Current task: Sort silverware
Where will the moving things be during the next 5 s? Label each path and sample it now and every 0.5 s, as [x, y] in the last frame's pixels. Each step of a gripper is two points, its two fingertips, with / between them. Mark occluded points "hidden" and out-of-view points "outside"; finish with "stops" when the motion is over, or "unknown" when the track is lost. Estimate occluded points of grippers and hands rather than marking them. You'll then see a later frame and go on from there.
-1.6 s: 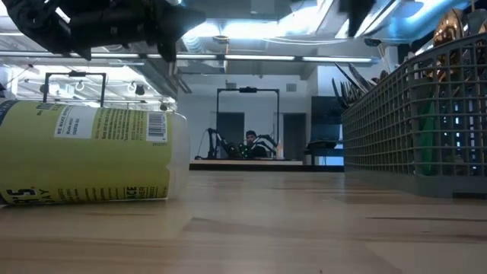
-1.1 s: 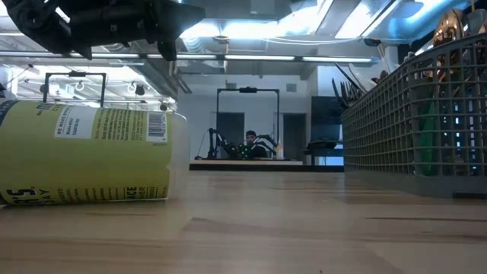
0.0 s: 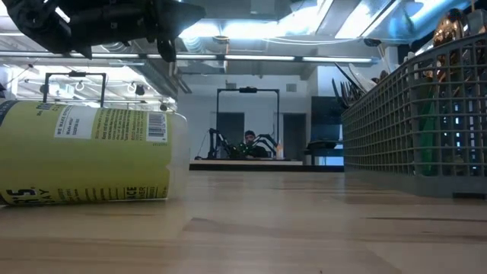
large copper spoon: [452, 76] [446, 76] [441, 76] [434, 78] [432, 78] [432, 78] [432, 78] [432, 78] [432, 78] [432, 78] [437, 76]
robot's left gripper: [205, 12]/[205, 12] [206, 15]/[206, 15] [206, 15]/[206, 15] [206, 17]/[206, 17] [253, 24]/[253, 24] [270, 46]/[270, 46] [240, 71]/[240, 71] [238, 70]/[238, 70] [238, 70]/[238, 70] [238, 71]/[238, 71] [237, 74]/[237, 74]
robot's right gripper: outside [400, 5]/[400, 5] [403, 25]/[398, 21] [406, 7]/outside outside outside [374, 27]/[389, 32] [384, 44]/[402, 46] [385, 71]/[403, 70] [392, 92]/[408, 90] [399, 87]/[400, 86]

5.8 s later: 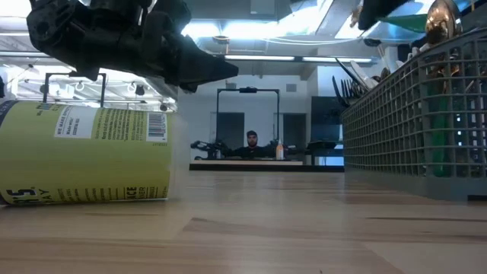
round copper spoon: [359, 14] [380, 18] [402, 22] [423, 27] [432, 73] [434, 82] stops
robot's left gripper: [237, 71]/[237, 71] [236, 88]/[236, 88] [236, 98]/[236, 98] [241, 85]/[241, 85] [240, 80]/[240, 80] outside outside [92, 46]/[9, 2] [89, 96]/[43, 81] [95, 122]/[69, 116] [99, 122]/[77, 113]
robot's right gripper: [365, 26]/[365, 26] outside [384, 19]/[384, 19] outside outside outside outside outside/[158, 5] outside/[109, 43] [85, 77]/[107, 112] [82, 116]/[104, 136]

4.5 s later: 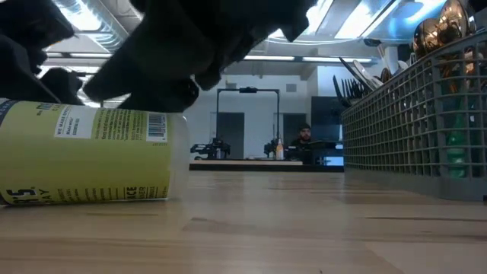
spray bottle with yellow-green label: [82, 152] [85, 147] [87, 142] [100, 118] [141, 85] [247, 17] [247, 12] [247, 8] [247, 4] [245, 3] [227, 2]
robot's left gripper: [95, 122]/[69, 116] [99, 122]/[77, 113] [100, 120]/[77, 112] [123, 41]/[106, 11] outside outside [154, 17]/outside outside outside outside outside
robot's right gripper: [85, 77]/[107, 112] [82, 116]/[104, 136] [84, 124]/[101, 137] [135, 81]/[136, 97] [198, 55]/[194, 66] outside/[280, 14] outside outside outside outside outside

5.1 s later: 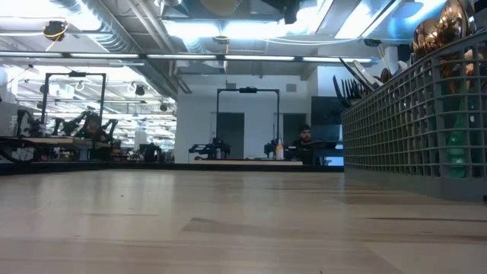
spray bottle with yellow-green label: [222, 2] [218, 1] hidden hidden hidden [309, 9] [348, 21] hidden hidden hidden hidden
robot's left gripper: outside outside outside outside outside outside outside [215, 12]/outside [217, 16]/outside stops
robot's right gripper: outside outside outside outside outside outside [346, 34]/[359, 43] [376, 94]/[395, 99] [393, 121]/[415, 124] [391, 137]/[413, 140] [388, 153]/[410, 154]

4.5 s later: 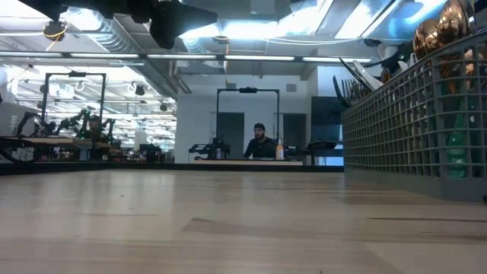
robot's right gripper: [391, 137]/[413, 140] [388, 153]/[410, 154] [386, 153]/[409, 154] [381, 151]/[409, 154] [376, 146]/[408, 149] [385, 135]/[419, 137] [382, 113]/[415, 120] [376, 77]/[406, 87] [373, 52]/[399, 65] outside/[363, 10] outside

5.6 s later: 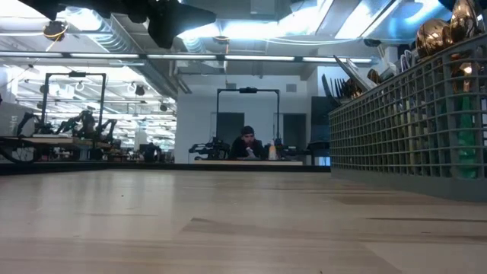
gray cutlery basket: [421, 123] [420, 123] [420, 123] [419, 123] [402, 119] [339, 115] [277, 116] [253, 116] [237, 116] stops
large copper spoon: [465, 72] [464, 72] [463, 72] [463, 72] [429, 72] [349, 75] [283, 82] [257, 86] [239, 88] stops
round copper spoon: [440, 82] [439, 82] [438, 82] [438, 82] [396, 82] [331, 84] [278, 89] [254, 92] [237, 94] stops
robot's left gripper: [215, 15]/outside [215, 16]/outside [215, 16]/outside [215, 16]/outside [215, 16]/outside [215, 15]/outside [213, 13]/outside outside outside [143, 17]/[143, 17] [137, 46]/[137, 46]
robot's right gripper: outside outside [464, 109]/[464, 109] [447, 125]/[447, 125] [419, 140]/[419, 140] [359, 149]/[359, 149] [310, 137]/[310, 137] [282, 132]/[282, 132] [300, 96]/[300, 96] [336, 83]/[336, 83] [355, 82]/[355, 82]

